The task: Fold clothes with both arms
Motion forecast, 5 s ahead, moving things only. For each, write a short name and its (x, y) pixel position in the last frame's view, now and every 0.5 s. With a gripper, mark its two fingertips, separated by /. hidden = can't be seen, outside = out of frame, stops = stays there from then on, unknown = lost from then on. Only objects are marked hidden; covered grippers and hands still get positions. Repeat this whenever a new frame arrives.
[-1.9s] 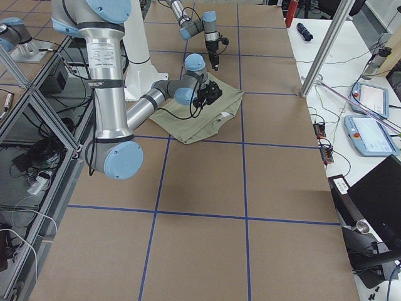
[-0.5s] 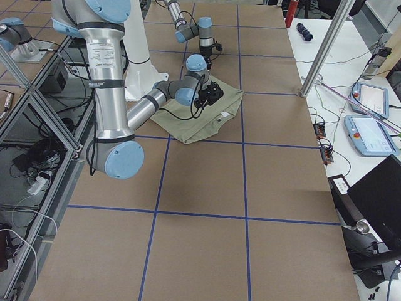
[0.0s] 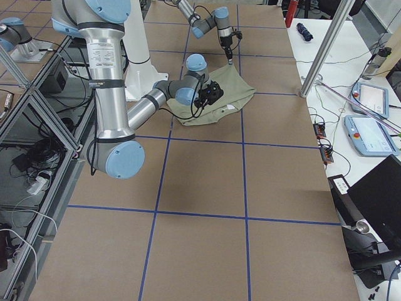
olive green shirt: (213, 98) (222, 95) (230, 91) (234, 90) stops
robot's left gripper: (230, 65)/(230, 65) (264, 62)/(264, 63) (269, 61)/(269, 62) (254, 52)/(255, 53) (251, 51)/(252, 52) (251, 51)/(252, 52) (251, 51)/(252, 52) (251, 51)/(252, 52) (251, 51)/(252, 51) (251, 50)/(252, 51) (248, 48)/(249, 48)
robot's right gripper: (216, 98)/(204, 108) (215, 98)/(203, 108) (213, 93)/(201, 104) (204, 87)/(195, 98) (196, 85)/(193, 94) (196, 88)/(195, 95) (195, 91)/(195, 99) (194, 95)/(194, 102) (190, 105)/(191, 112) (190, 103)/(191, 111) (202, 95)/(203, 103)

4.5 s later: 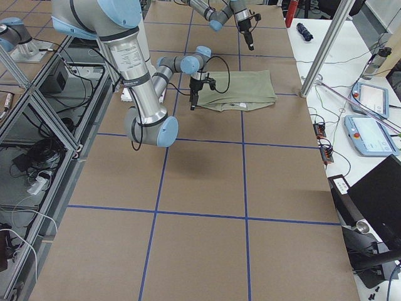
robot's right gripper: (191, 102)/(192, 110) (203, 95)/(204, 102) (215, 96)/(217, 103) (224, 103)/(228, 110) (234, 112)/(239, 119) (235, 99)/(237, 108) (221, 91)/(217, 101) (209, 93)/(201, 102) (203, 95)/(194, 103) (199, 97)/(191, 105) (199, 99)/(192, 104)

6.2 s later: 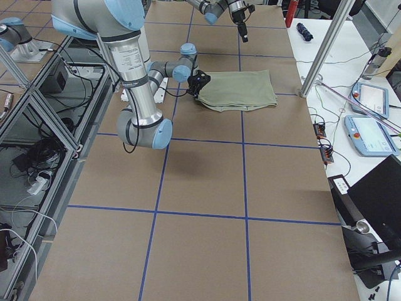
olive green shirt: (236, 90) (232, 91) (229, 92) (226, 92) (226, 92) (225, 91) (223, 91) (221, 90) (226, 90) (233, 91) (237, 92)
robot's left gripper: (244, 43)/(246, 43) (224, 47)/(228, 46) (203, 60)/(207, 60) (186, 69)/(190, 71) (182, 72)/(185, 74) (184, 73)/(185, 74) (186, 71)/(186, 72) (183, 61)/(183, 61) (206, 52)/(207, 52) (232, 54)/(232, 54) (248, 63)/(249, 63)
robot's right gripper: (198, 97)/(197, 98) (189, 94)/(188, 95) (187, 94)/(186, 95) (187, 95)/(186, 95) (187, 95)/(186, 95) (187, 95)/(186, 95) (186, 95)/(185, 96) (182, 89)/(181, 90) (201, 81)/(200, 82) (233, 84)/(232, 85) (250, 94)/(248, 96)

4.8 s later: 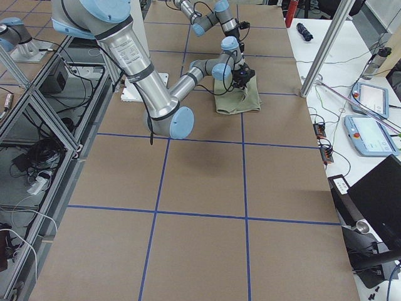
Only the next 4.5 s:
robot's left gripper: (242, 59)/(242, 59) (260, 57)/(262, 58) (265, 46)/(266, 47) (264, 15)/(263, 17) outside outside outside/(230, 1) stops
robot's right gripper: (245, 89)/(244, 90) (265, 100)/(259, 107) (279, 119)/(273, 132) (281, 159)/(280, 177) (268, 184)/(271, 205) (251, 177)/(254, 199) (246, 179)/(248, 200) (242, 178)/(244, 198) (240, 173)/(241, 193) (238, 173)/(239, 193)

